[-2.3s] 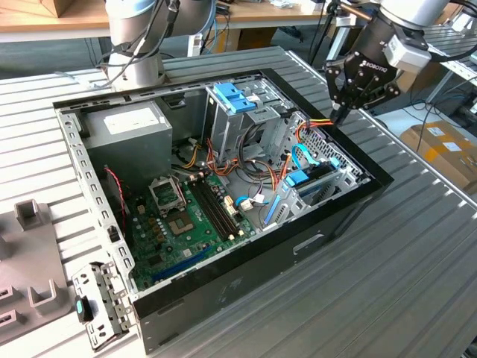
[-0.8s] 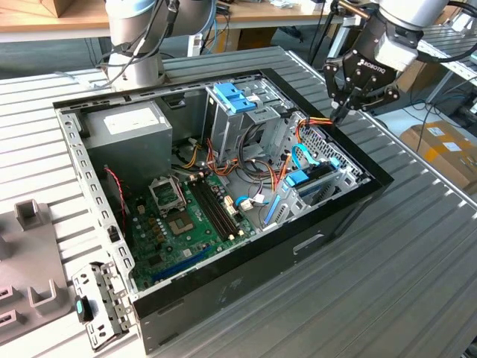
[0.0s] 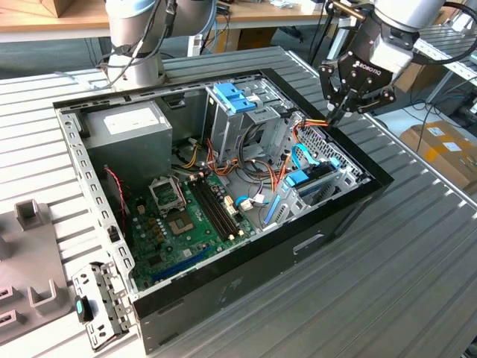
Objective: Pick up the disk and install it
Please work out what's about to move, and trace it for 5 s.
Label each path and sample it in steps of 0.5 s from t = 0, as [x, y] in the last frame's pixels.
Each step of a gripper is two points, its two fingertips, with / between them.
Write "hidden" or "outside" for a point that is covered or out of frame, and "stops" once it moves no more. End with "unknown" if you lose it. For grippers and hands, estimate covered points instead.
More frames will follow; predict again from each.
black power plug with coloured wires: [328, 125] [322, 127] [318, 129] stops
gripper: [329, 121]/[333, 122] [322, 124]/[325, 125] [318, 125]/[321, 127] stops

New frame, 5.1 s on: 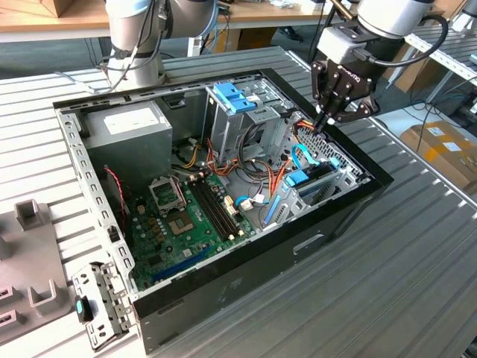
black power plug with coloured wires: [315, 130] [317, 133] [320, 137] [321, 139] [321, 140] [322, 140] [323, 143] [322, 145] [322, 148] [323, 151] [323, 152]
gripper: [319, 126]/[322, 128] [322, 129]/[325, 132] [325, 134]/[328, 137] [326, 136]/[328, 139] [326, 136]/[328, 139] [326, 137]/[329, 140] [327, 139]/[330, 142] [328, 142]/[330, 145] [327, 145]/[330, 147] [328, 148]/[331, 151] [328, 150]/[331, 153]

